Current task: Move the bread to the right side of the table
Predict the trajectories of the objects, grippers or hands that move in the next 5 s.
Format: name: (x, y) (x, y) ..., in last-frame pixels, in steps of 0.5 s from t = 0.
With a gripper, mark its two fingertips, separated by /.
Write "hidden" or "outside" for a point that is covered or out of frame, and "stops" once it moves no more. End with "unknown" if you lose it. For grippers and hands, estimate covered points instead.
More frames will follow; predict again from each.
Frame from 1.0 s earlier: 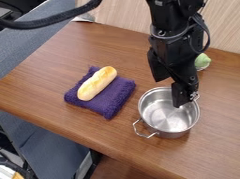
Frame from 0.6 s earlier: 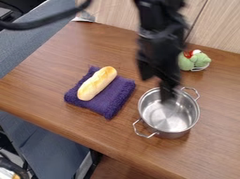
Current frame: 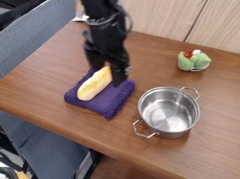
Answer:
bread loaf: (97, 83) (97, 83) (97, 83) (106, 74) (127, 57) (156, 57) (179, 68) (189, 76) (189, 81) stops
green plush frog: (194, 61) (194, 61) (194, 61) (194, 61) (194, 61) (194, 61) (194, 61) (196, 61) (200, 62) stops
black robot gripper: (96, 68)/(119, 85) (83, 79)/(106, 92) (82, 87)/(99, 97) (90, 78)/(105, 86) (112, 61)/(124, 69) (142, 60)/(149, 68) (167, 70)/(169, 77) (177, 76)/(179, 84) (178, 80)/(180, 89) (175, 71)/(180, 89) (176, 55)/(181, 74)

